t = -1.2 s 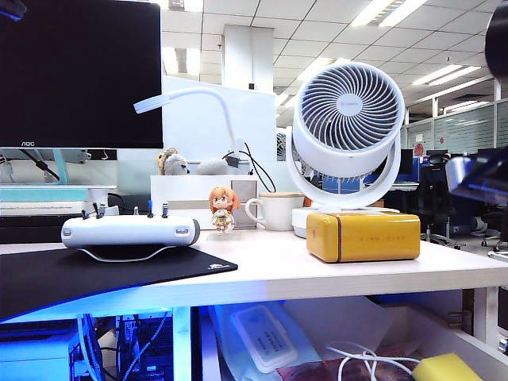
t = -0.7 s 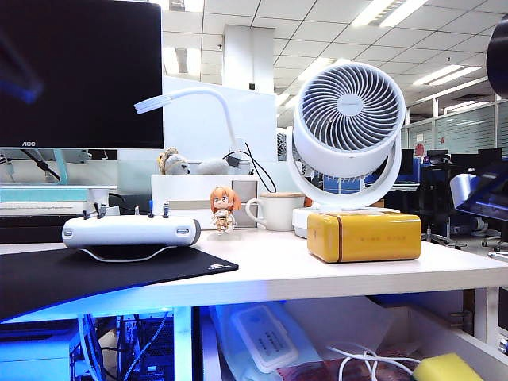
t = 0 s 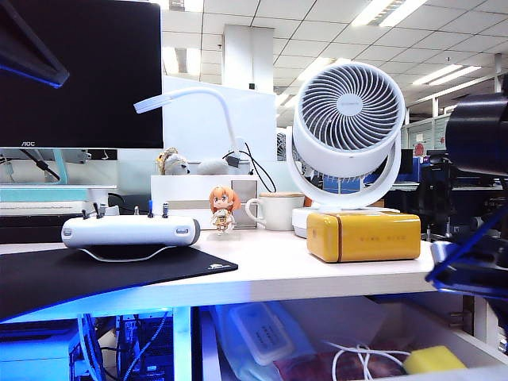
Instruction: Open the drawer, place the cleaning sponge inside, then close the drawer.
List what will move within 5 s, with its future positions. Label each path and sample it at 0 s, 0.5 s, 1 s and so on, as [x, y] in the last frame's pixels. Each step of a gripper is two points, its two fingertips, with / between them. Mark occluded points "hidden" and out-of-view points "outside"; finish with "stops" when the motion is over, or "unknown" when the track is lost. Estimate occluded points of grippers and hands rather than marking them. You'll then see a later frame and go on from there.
white desk drawer: [356, 353] [346, 351] [342, 350] [341, 348] [340, 344] stops
yellow cleaning sponge: [435, 365] [414, 349] hidden hidden hidden hidden hidden hidden hidden hidden hidden
robot's left gripper: [63, 80]/[63, 80] [63, 80]/[63, 80] [63, 80]/[63, 80] [63, 80]/[63, 80] [63, 80]/[63, 80] [63, 80]/[63, 80] [62, 76]/[62, 76] outside outside outside outside
robot's right gripper: outside [484, 372]/[486, 372] [456, 375]/[457, 375] [447, 328]/[449, 328] [413, 313]/[414, 313] [405, 313]/[406, 313] [400, 258]/[401, 258] [469, 79]/[471, 79] outside stops

